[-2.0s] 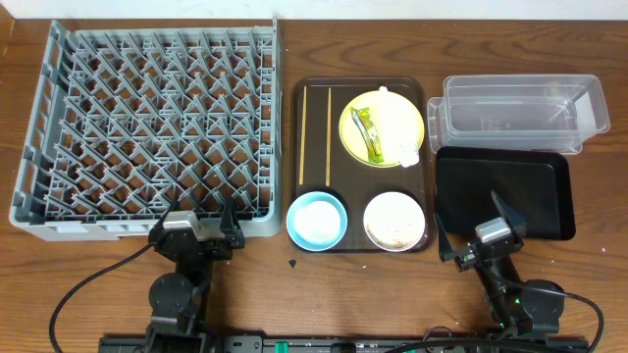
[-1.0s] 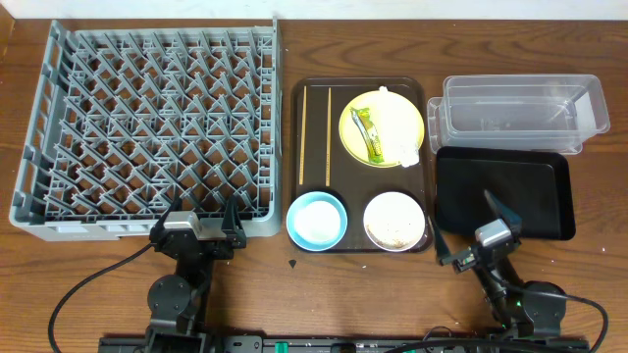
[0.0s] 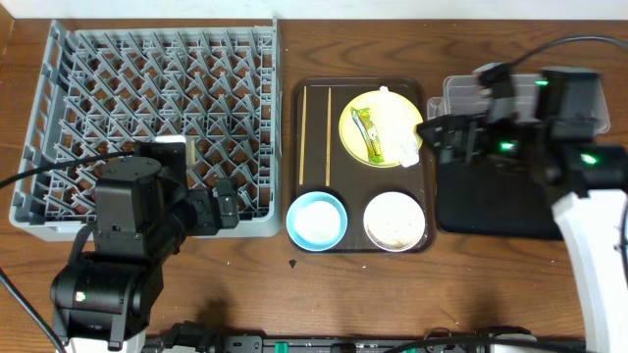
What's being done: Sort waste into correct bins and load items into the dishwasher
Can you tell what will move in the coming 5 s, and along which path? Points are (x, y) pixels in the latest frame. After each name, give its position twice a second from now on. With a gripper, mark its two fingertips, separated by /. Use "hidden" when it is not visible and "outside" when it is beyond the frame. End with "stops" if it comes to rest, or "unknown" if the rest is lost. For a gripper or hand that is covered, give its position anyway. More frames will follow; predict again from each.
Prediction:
yellow-green snack wrapper: (368, 135) (368, 135) hidden hidden (498, 100) (495, 104) (494, 114) (494, 116) hidden (494, 116) (497, 116)
white paper napkin: (399, 127) hidden (399, 127) (399, 127) (399, 127) (399, 127) (399, 127) (411, 120) (483, 90) (503, 127) (501, 125)
robot's right gripper: (415, 131)/(454, 125) (361, 144)/(394, 135) (361, 143)/(375, 140) (380, 141)/(380, 141) (493, 107)/(493, 107) (434, 84)/(458, 93) (376, 128)/(401, 124) (395, 129)/(395, 129) (490, 100)/(490, 100) (485, 100)/(503, 118) (394, 153)/(417, 154)

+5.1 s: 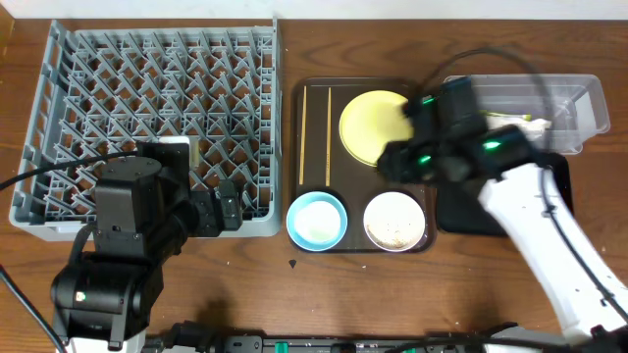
white cup: (317, 221) (317, 221) (324, 217) (339, 153) (325, 182) (312, 180) (302, 178) (299, 175) (218, 176) hidden (191, 197)
robot's left gripper: (183, 184)/(239, 183) (185, 187)/(241, 186) (203, 180)/(255, 180) (272, 164)/(304, 167) (296, 177)/(315, 187) (298, 179)/(308, 188) (301, 182)/(310, 191) (286, 186)/(304, 187) (171, 201)/(203, 184) (159, 207)/(194, 187) (169, 200)/(205, 179)
robot's right gripper: (373, 170)/(395, 168) (328, 211)/(345, 203) (342, 205)/(342, 205) (356, 140)/(356, 140) (331, 160)/(331, 160) (321, 158)/(321, 158) (311, 157)/(311, 157) (329, 149)/(338, 128) (343, 177)/(364, 163) (328, 190)/(352, 172) (332, 192)/(357, 174)

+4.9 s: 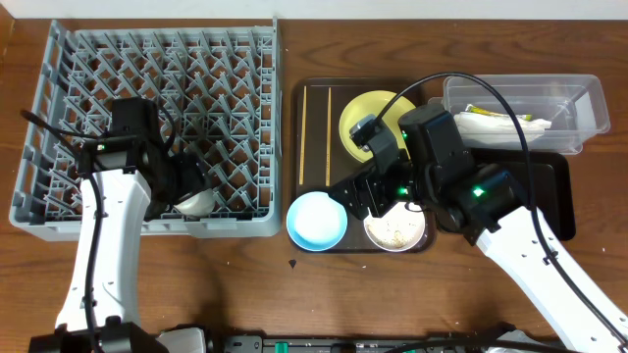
pinkish-white bowl: (394, 222) (394, 222) (394, 220) (412, 216) (456, 210) (492, 188) (487, 177) (490, 169) (498, 170) (492, 178) (485, 187)
rice and food scraps: (394, 227) (394, 227) (394, 225) (413, 221) (459, 216) (496, 198) (496, 196) (491, 207) stops
robot's left gripper: (167, 203)/(203, 182) (185, 185)/(223, 172) (195, 196)/(236, 193) stops
robot's right gripper: (330, 191)/(355, 173) (342, 198)/(365, 189) (356, 217)/(372, 215) (366, 220)/(366, 220) (409, 191)/(409, 191) (467, 179)/(467, 179) (479, 171)/(479, 171) (485, 166)/(485, 166) (495, 165)/(495, 165) (491, 171)/(491, 171) (474, 179)/(474, 179)

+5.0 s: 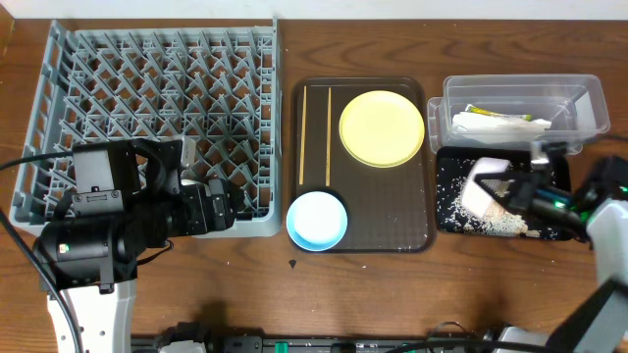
pinkish-white bowl: (485, 187) (406, 207) (381, 206) (390, 207) stops
wooden chopstick: (328, 136) (328, 136) (328, 136) (328, 136) (328, 136) (316, 116) hidden (268, 134) stops
wooden chopstick: (302, 135) (302, 135) (302, 135) (302, 135) (302, 135) (302, 135) (302, 135) (302, 135) (302, 135) (314, 131) (302, 102)
robot's left gripper: (197, 200)/(240, 195) (204, 200)/(246, 196) (230, 206)/(272, 209) (302, 179)/(338, 185) (313, 154)/(334, 158) (322, 154)/(324, 155) (256, 131)/(258, 131) (285, 120)/(302, 121) (299, 137)/(319, 141) (319, 143)/(325, 144) (305, 122)/(307, 123)
robot's right gripper: (474, 179)/(474, 179) (380, 213)/(380, 213) (369, 199)/(392, 194) (406, 163)/(427, 163) (406, 168)/(424, 168) (395, 174)/(409, 174) stops

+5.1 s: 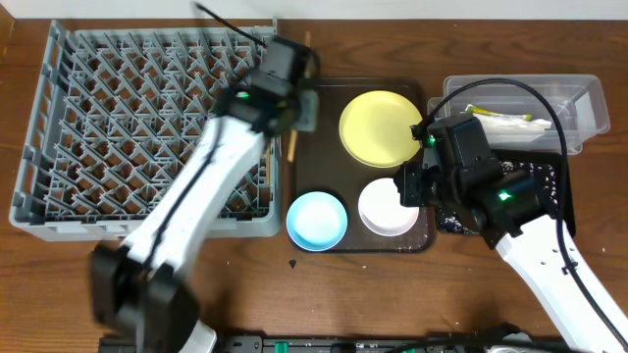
pinkish-white bowl: (389, 207) (389, 207) (389, 207) (389, 207) (390, 207) (391, 208) (327, 181) (263, 154) (229, 139) (196, 124) (202, 125)
wooden chopstick: (299, 96) (262, 124) (265, 132) (268, 138) stops
robot's left gripper: (294, 104)/(296, 104) (258, 132)/(261, 132) (271, 154)/(290, 155) (304, 211)/(322, 213) (344, 191)/(368, 198) (366, 200)/(372, 202) (370, 190)/(372, 190) (229, 150)/(231, 150) (153, 122)/(155, 122) (171, 115)/(173, 116) (189, 115)/(191, 116)
robot's right gripper: (396, 177)/(406, 177) (395, 175)/(406, 175) (394, 174)/(406, 174) (394, 177)/(409, 177) (394, 183)/(408, 183) (398, 192)/(415, 193) (420, 181)/(439, 184) (432, 172)/(458, 178) (495, 155)/(525, 176) (491, 155)/(522, 176) (490, 158)/(521, 180)

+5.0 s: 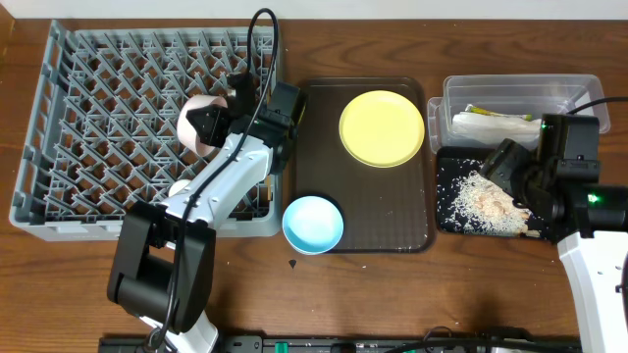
pinkish-white bowl: (202, 125) (193, 120) (194, 117) (182, 112) (182, 117) (202, 122) (222, 126) stops
robot's left gripper: (189, 115)/(191, 116) (177, 112)/(178, 112) (174, 112)/(176, 112) (166, 109)/(167, 110) (169, 110)/(170, 110) (191, 109)/(195, 110) (242, 107)/(261, 111) (271, 176)/(293, 180) (262, 183)/(286, 185) (253, 192)/(282, 194) (254, 191)/(285, 193)
robot's right gripper: (490, 158)/(521, 180) (490, 161)/(521, 182) (490, 161)/(521, 182) (490, 161)/(521, 182) (490, 160)/(521, 182) (490, 159)/(521, 181) (489, 159)/(521, 181) (432, 173)/(456, 177) (344, 210)/(363, 204) (340, 216)/(345, 216) (351, 220)/(351, 220)

